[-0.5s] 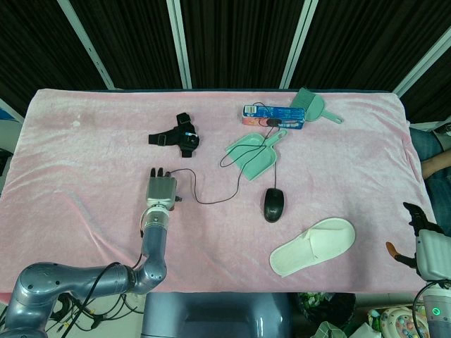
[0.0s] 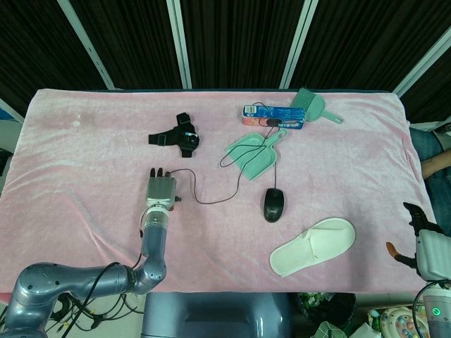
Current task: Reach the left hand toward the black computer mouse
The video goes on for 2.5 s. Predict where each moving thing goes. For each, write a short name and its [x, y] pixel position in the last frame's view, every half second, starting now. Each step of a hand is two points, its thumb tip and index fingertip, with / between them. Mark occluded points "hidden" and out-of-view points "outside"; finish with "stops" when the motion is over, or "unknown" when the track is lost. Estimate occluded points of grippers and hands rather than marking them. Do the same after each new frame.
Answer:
black mouse cable: [227, 166] [227, 166] [228, 166] [231, 168] [239, 170] [247, 174]
left robot hand: [172, 205]/[173, 198] [171, 205]/[173, 198] [175, 204]/[176, 197] [185, 201]/[185, 196] [210, 201]/[211, 194] [231, 213]/[233, 206]

